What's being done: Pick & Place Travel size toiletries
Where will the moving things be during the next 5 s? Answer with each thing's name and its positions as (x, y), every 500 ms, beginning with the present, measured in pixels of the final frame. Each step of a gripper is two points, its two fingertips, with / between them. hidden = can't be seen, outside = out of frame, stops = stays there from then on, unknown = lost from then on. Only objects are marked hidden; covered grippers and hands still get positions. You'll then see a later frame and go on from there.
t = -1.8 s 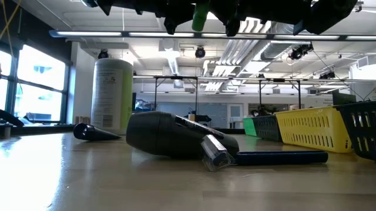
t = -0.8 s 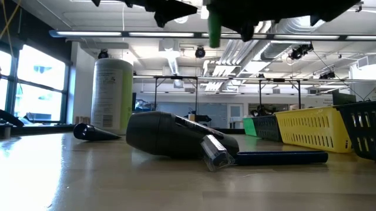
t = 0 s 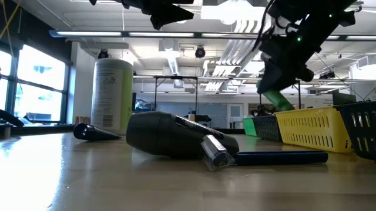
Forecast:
robot's left gripper: (193, 17)/(194, 4) (193, 19)/(193, 6) (193, 19)/(193, 6) (193, 19)/(193, 6) (189, 27)/(189, 14) (183, 41)/(185, 32) (181, 69)/(185, 66) (183, 73)/(188, 70) (189, 81)/(193, 80) (196, 105)/(198, 106) (193, 106)/(195, 108)
robot's right gripper: (258, 93)/(264, 95) (258, 106)/(269, 107) (253, 82)/(261, 86) (237, 36)/(238, 42) (223, 27)/(223, 32) (221, 32)/(221, 36) (224, 32)/(224, 36) (235, 21)/(233, 25) (237, 22)/(235, 26) (238, 26)/(237, 29) (241, 30)/(239, 34)

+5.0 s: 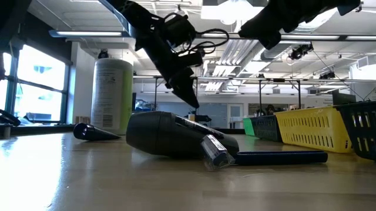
small green bottle: hidden hidden hidden hidden hidden hidden hidden (196, 74) (182, 44) (184, 28) (191, 24)
robot's left gripper: (193, 106)/(195, 108) (189, 113)/(190, 115) (183, 135)/(184, 139) (182, 136)/(183, 139) (182, 137)/(182, 139) (182, 137)/(182, 139) (182, 132)/(183, 134) (193, 94)/(195, 93) (181, 52)/(181, 47) (181, 34)/(181, 26) (196, 33)/(200, 29)
robot's right gripper: (241, 30)/(239, 34) (241, 31)/(239, 34) (241, 31)/(239, 35) (241, 31)/(239, 35) (241, 31)/(239, 35) (241, 31)/(239, 35) (241, 31)/(239, 34) (258, 15)/(255, 19) (267, 4)/(263, 8) (267, 4)/(264, 9) (250, 2)/(247, 7)

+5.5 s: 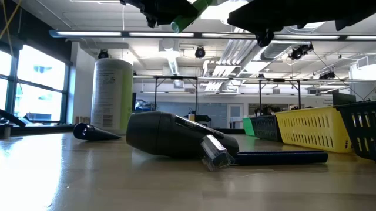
small green bottle: (191, 14) (188, 26) (173, 6) (172, 7) (172, 8) (171, 9) (170, 9) (169, 9) stops
robot's left gripper: (193, 22)/(197, 17) (191, 34)/(194, 29) (181, 7)/(183, 1) (180, 11)/(182, 4) stops
robot's right gripper: (227, 16)/(226, 20) (218, 27)/(218, 30) (217, 19)/(217, 23) (214, 14)/(215, 18) outside/(215, 14) outside/(196, 13) outside/(173, 7) outside outside outside outside

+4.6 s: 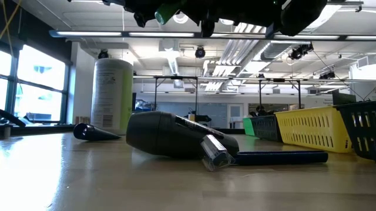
small green bottle: (168, 10) (168, 12) (168, 13) (175, 15) (211, 36) (260, 53) (275, 87) (283, 101) hidden hidden hidden
robot's left gripper: (180, 11)/(181, 3) (180, 13)/(180, 4) (179, 16)/(180, 7) (179, 14)/(179, 3) (170, 13)/(172, 3) (169, 16)/(170, 8) stops
robot's right gripper: outside outside outside/(169, 1) outside/(171, 8) (201, 26)/(204, 32) (248, 49)/(251, 53) (264, 89)/(269, 92) (270, 101)/(279, 103) (253, 83)/(263, 87) (233, 50)/(238, 55) (232, 40)/(233, 42)

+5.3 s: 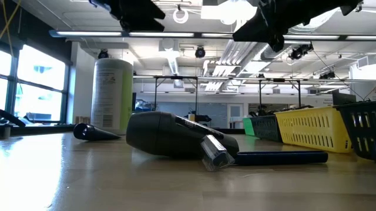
dark navy squeeze tube: (95, 132) (95, 132) (95, 132) (92, 133) (92, 133) (94, 133) (96, 133) (98, 130) (112, 110) (135, 84) (159, 58)
robot's left gripper: (164, 28)/(165, 18) (125, 72)/(129, 62) (96, 103)/(107, 102) (85, 130)/(99, 133) (83, 135)/(95, 140) (84, 136)/(93, 140) (86, 137)/(92, 140) (89, 134)/(95, 138) (107, 115)/(110, 116) (131, 88)/(134, 89) (160, 60)/(164, 60)
robot's right gripper: (233, 37)/(233, 39) (233, 37)/(233, 38) (233, 38)/(234, 39) (234, 41)/(235, 42) (234, 41)/(235, 42) (234, 41)/(235, 42) (234, 41)/(235, 42) (234, 41)/(235, 42) (234, 41)/(235, 42) (234, 41)/(235, 43) (229, 28)/(230, 29)

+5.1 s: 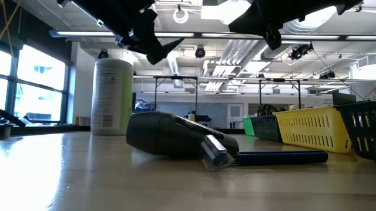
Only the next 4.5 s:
dark navy squeeze tube: (164, 52) (165, 49) (165, 49) (165, 49) (167, 51) (169, 53) (169, 53) (169, 53) (175, 65) (205, 73)
robot's right gripper: (229, 28)/(229, 29) (205, 26)/(208, 34) (191, 28)/(193, 45) (179, 24)/(182, 40) (179, 31)/(181, 41) (180, 33)/(181, 40) (181, 38)/(181, 38) (181, 38)/(181, 38) (182, 42)/(182, 42) (202, 59)/(202, 59)

